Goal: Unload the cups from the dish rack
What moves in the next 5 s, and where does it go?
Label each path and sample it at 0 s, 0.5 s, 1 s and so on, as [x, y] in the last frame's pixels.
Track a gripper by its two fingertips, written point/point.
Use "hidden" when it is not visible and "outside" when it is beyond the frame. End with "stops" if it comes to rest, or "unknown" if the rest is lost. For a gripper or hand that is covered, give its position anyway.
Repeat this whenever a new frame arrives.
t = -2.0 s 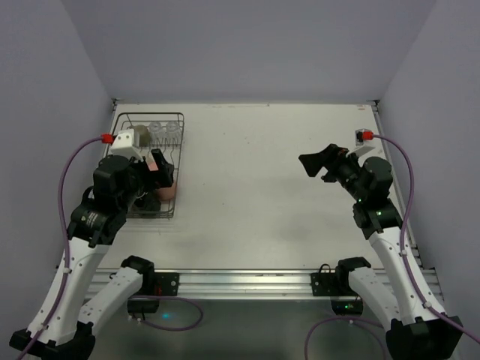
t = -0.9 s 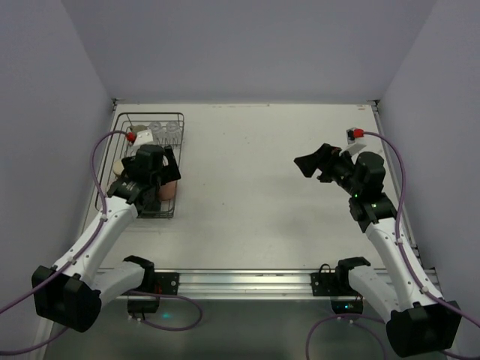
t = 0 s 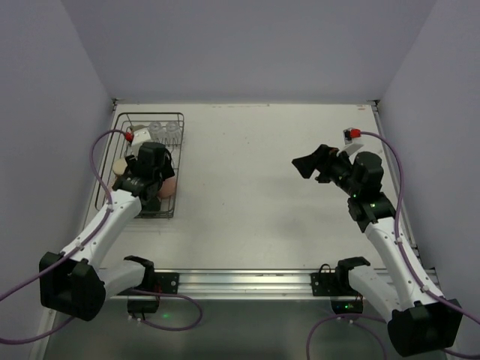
tall salmon cup: [161, 179] [161, 168] [219, 159] [231, 164] [252, 155] [304, 137] [330, 144] stops
robot's left gripper: [147, 173]/[165, 167] [144, 159]/[163, 153] [202, 150]/[210, 151] [216, 159]/[220, 162] [206, 154]/[221, 158] [175, 162]/[200, 166] [168, 169]/[195, 172] [157, 176]/[185, 175] [135, 191]/[163, 181] [126, 205]/[150, 191] [135, 202]/[154, 192]
robot's right gripper: [294, 160]/[310, 162] [275, 163]/[289, 163] [255, 168]/[262, 165] [242, 167]/[245, 165] [247, 156]/[247, 156] [297, 132]/[298, 133] [320, 142]/[321, 142] [312, 143]/[326, 143] [308, 124]/[332, 125] [293, 130]/[315, 130] [282, 133]/[304, 131]

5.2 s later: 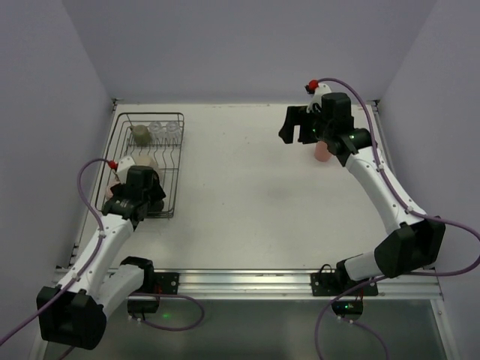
black mug: [149, 198] [150, 182] [193, 159] [209, 159] [232, 151] [258, 140] [282, 143] [287, 143] stops
robot's left gripper: [135, 202]/[155, 191] [133, 185]/[155, 174] [175, 158]/[190, 154] [197, 157]/[206, 158] [200, 162]/[211, 164] [159, 159]/[184, 160] [156, 170]/[183, 170] [155, 173]/[182, 171] [136, 166]/[162, 158] [135, 163]/[158, 153] [138, 165]/[151, 159]
robot's right gripper: [280, 133]/[302, 130] [255, 141]/[271, 139] [223, 163]/[229, 161] [220, 167]/[225, 165] [215, 166]/[216, 166] [252, 133]/[253, 133] [273, 147]/[274, 147] [270, 145]/[286, 142] [269, 132]/[292, 129] [265, 135]/[286, 131] [264, 132]/[284, 127]

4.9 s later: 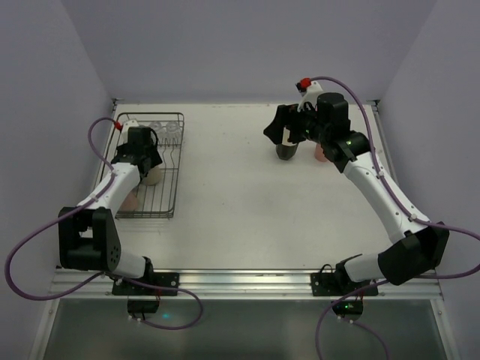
beige cup: [149, 170] [149, 158] [176, 154] [205, 154] [233, 148] [242, 148] [251, 147] stops
robot's left gripper: [137, 166]/[152, 159] [135, 155]/[150, 147] [179, 157]/[187, 154] [203, 159]/[207, 160] [181, 152]/[200, 154] [161, 165]/[186, 165] [156, 168]/[182, 167] [137, 176]/[164, 168] [107, 189]/[132, 172] [102, 201]/[125, 184] [109, 199]/[128, 186]
robot's right gripper: [265, 130]/[286, 126] [249, 141]/[265, 135] [226, 164]/[235, 163] [220, 163]/[223, 162] [228, 147]/[228, 147] [241, 147]/[242, 146] [249, 149]/[250, 149] [244, 153]/[250, 150] [235, 144]/[255, 134] stops

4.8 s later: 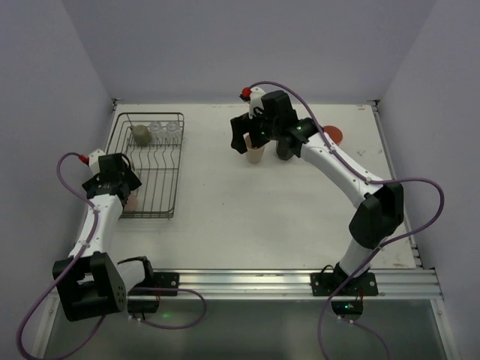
pink mug: [123, 196] [127, 195] [159, 181] [191, 168] [217, 166] [241, 170] [302, 176] [321, 176] stops
robot's left gripper: [108, 201]/[130, 185] [113, 195]/[132, 182] [122, 180]/[142, 169] [179, 161]/[189, 158] [204, 163]/[210, 163] [188, 155]/[206, 158] [168, 165]/[193, 170] [162, 169]/[188, 172] [152, 174]/[180, 172] [124, 170]/[151, 159] [118, 177]/[141, 164]
robot's right gripper: [233, 145]/[253, 134] [234, 148]/[254, 137] [224, 144]/[240, 136] [216, 175]/[226, 172] [216, 169]/[218, 168] [236, 173]/[237, 173] [298, 177]/[299, 177] [311, 174]/[313, 174] [304, 166]/[322, 168] [296, 158]/[318, 160] [292, 160]/[312, 161]

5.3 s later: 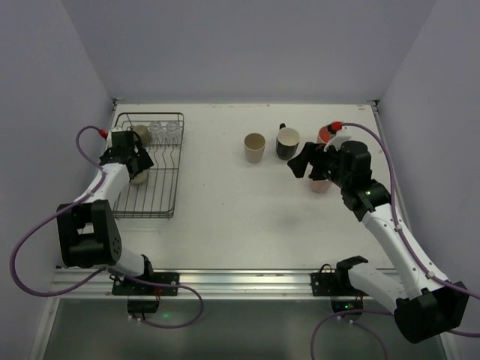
cream cup with brown band: [133, 169] [143, 165] [182, 160] [211, 166] [230, 171] [270, 177] [282, 180] stops
robot's left gripper: [124, 176]/[145, 164] [127, 166]/[144, 157] [168, 162]/[181, 157] [205, 167]/[210, 169] [202, 166]/[212, 169] [164, 163]/[189, 162] [156, 168]/[182, 167] [145, 143]/[171, 136] [136, 134]/[155, 125] [146, 130]/[163, 124] [151, 129]/[161, 125]
robot's right gripper: [289, 162]/[309, 161] [283, 165]/[303, 163] [233, 176]/[248, 171] [217, 174]/[226, 172] [224, 170]/[224, 170] [264, 175]/[264, 175] [272, 180]/[279, 178] [268, 171]/[287, 166] [264, 174]/[281, 170] [261, 176]/[277, 172] [257, 179]/[274, 174]

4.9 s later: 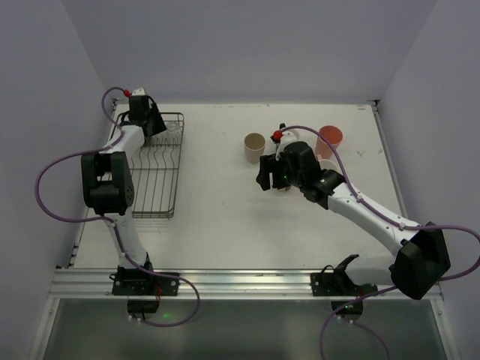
small clear glass: [156, 132] [154, 125] [178, 129] [217, 164] [224, 171] [237, 179] [247, 184] stops
robot's left gripper: [151, 130]/[162, 126] [147, 123]/[158, 119] [171, 128]/[180, 124] [207, 164]/[210, 164] [211, 172]/[215, 172] [177, 154]/[199, 155] [163, 165]/[189, 164] [160, 155]/[185, 153] [167, 129]/[183, 124] [161, 127]/[175, 124] [166, 129]/[180, 126]
robot's right gripper: [258, 179]/[274, 174] [252, 177]/[269, 172] [235, 172]/[248, 168] [229, 171]/[236, 169] [223, 172]/[223, 172] [228, 163]/[228, 163] [242, 188]/[242, 187] [235, 186]/[247, 180] [246, 181]/[257, 176] [246, 188]/[258, 183] [244, 191]/[254, 186]

